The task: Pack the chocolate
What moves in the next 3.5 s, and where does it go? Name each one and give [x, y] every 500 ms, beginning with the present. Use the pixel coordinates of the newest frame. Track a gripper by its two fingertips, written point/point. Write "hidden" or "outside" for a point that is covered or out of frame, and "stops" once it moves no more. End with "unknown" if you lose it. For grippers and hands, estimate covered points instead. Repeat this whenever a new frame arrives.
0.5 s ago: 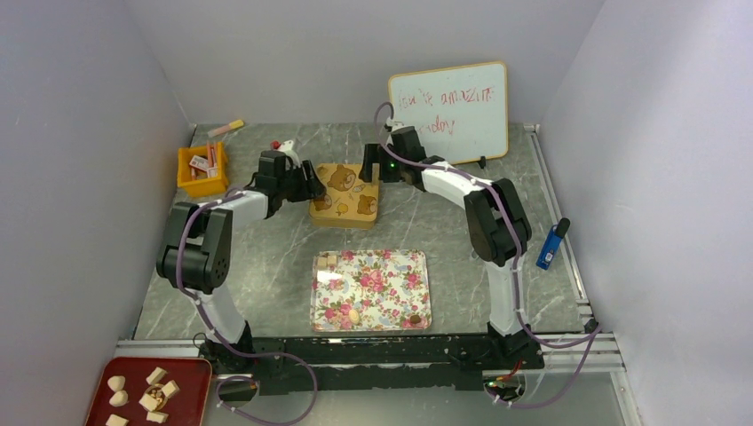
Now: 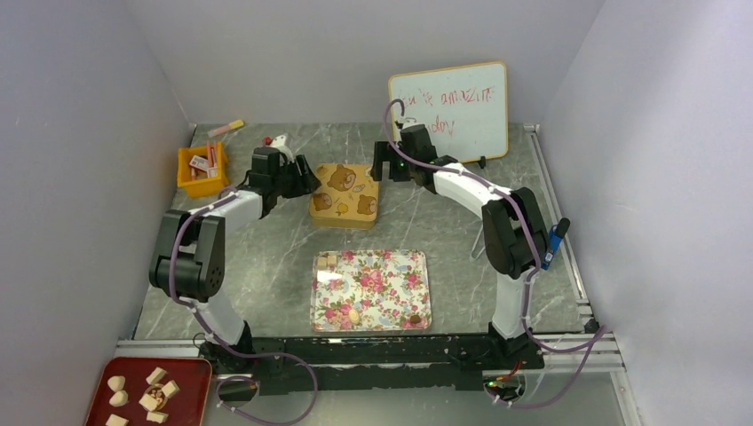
robot's left gripper: [305, 186]/[320, 183] [283, 190]/[299, 184] [285, 201]/[300, 195] [295, 204]/[309, 199] [298, 205]/[312, 201] [298, 203]/[313, 199] [288, 203]/[303, 199] [282, 193]/[296, 188]
robot's right gripper: [372, 174]/[401, 173] [380, 187]/[409, 186] [381, 191]/[410, 190] [379, 189]/[408, 188] [380, 186]/[409, 186] [381, 186]/[409, 185] [383, 185]/[412, 185] [390, 181]/[419, 182]

